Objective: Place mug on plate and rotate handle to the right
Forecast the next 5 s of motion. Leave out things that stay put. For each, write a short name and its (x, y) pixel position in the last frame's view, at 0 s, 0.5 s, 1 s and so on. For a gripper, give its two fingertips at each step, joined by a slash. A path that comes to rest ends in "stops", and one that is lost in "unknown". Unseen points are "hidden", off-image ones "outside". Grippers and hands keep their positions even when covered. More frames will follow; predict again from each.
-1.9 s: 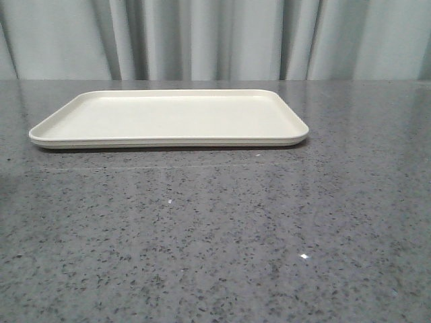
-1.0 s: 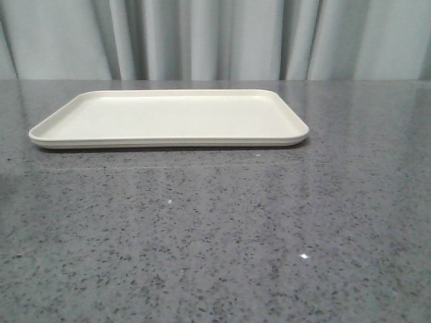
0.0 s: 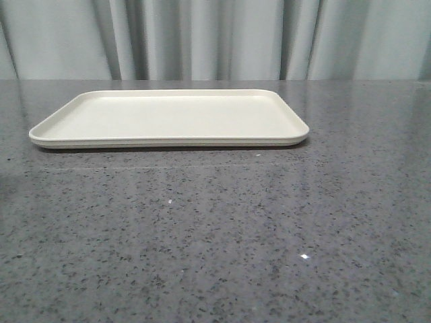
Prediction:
robot's left gripper: outside outside outside outside outside outside outside outside outside outside (95, 16)/(99, 15)

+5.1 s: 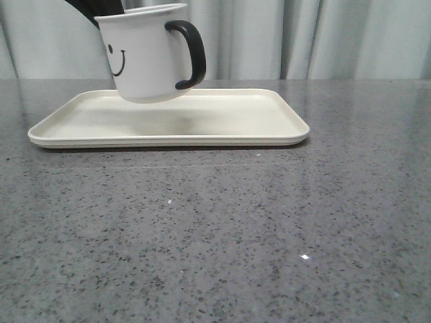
white smiley mug with black handle: (149, 54) (162, 86) (162, 91) stops
robot's left gripper: (110, 28)/(113, 27) (127, 66)/(130, 66) (129, 70)/(132, 70) (121, 72)/(144, 67) (116, 43)/(150, 34) outside outside outside stops

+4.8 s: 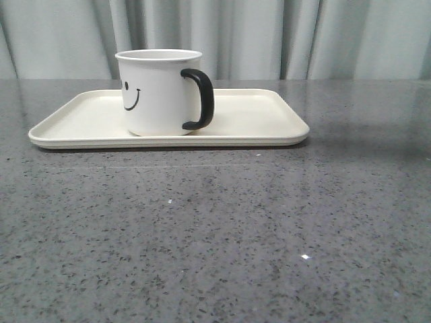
white smiley mug with black handle: (164, 92) (164, 92) (164, 92) (165, 92) (172, 87) (185, 76) (198, 66) (194, 76) (190, 79) (189, 82) (189, 90)
robot's right gripper: outside outside (156, 4)/(198, 9) (159, 34)/(193, 38) (172, 21)/(177, 22) outside outside (165, 17)/(168, 16) (166, 17)/(168, 16) (166, 28)/(168, 26) (166, 35)/(168, 34)

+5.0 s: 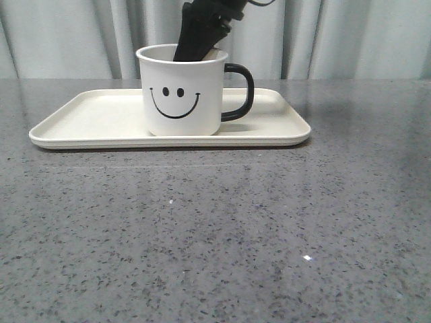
robot's right gripper: (166, 35)/(168, 34) (163, 37)/(169, 33) (156, 17)/(172, 10) outside outside stops

